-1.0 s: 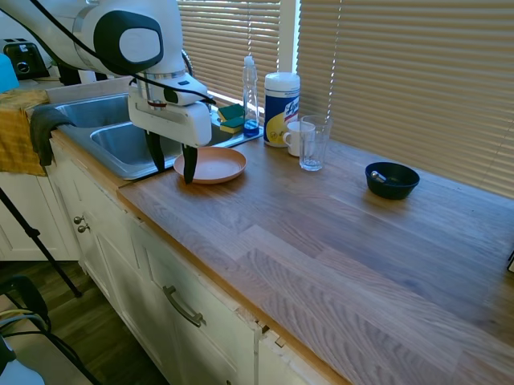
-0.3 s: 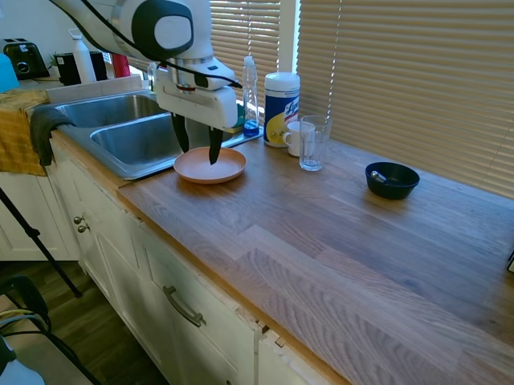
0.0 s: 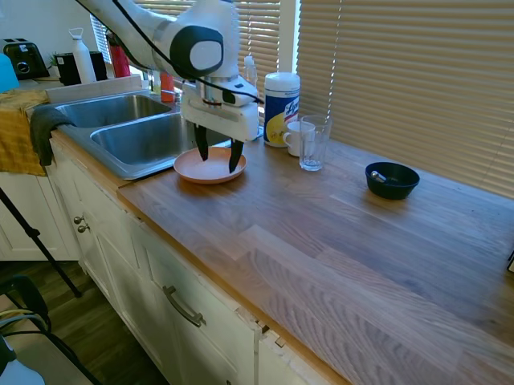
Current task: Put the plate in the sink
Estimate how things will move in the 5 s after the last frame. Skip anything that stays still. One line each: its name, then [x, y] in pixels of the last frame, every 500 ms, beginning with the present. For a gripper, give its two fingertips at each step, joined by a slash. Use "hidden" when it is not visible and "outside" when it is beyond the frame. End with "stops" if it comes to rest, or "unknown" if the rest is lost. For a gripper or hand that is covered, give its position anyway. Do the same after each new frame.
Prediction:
orange plate: [210, 164] [210, 164] [210, 164] [206, 163] [202, 162] [196, 156] [185, 141] [169, 125] [156, 126] [146, 137] [149, 157]
gripper: [233, 168]/[208, 158] [242, 181]/[218, 168] [237, 181]/[213, 165] [231, 179]/[218, 168] [230, 178]/[225, 174] [225, 174]/[225, 174] [213, 157]/[213, 157] [189, 129]/[189, 129] [176, 120]/[176, 120] [165, 141]/[165, 141] [167, 161]/[167, 161]

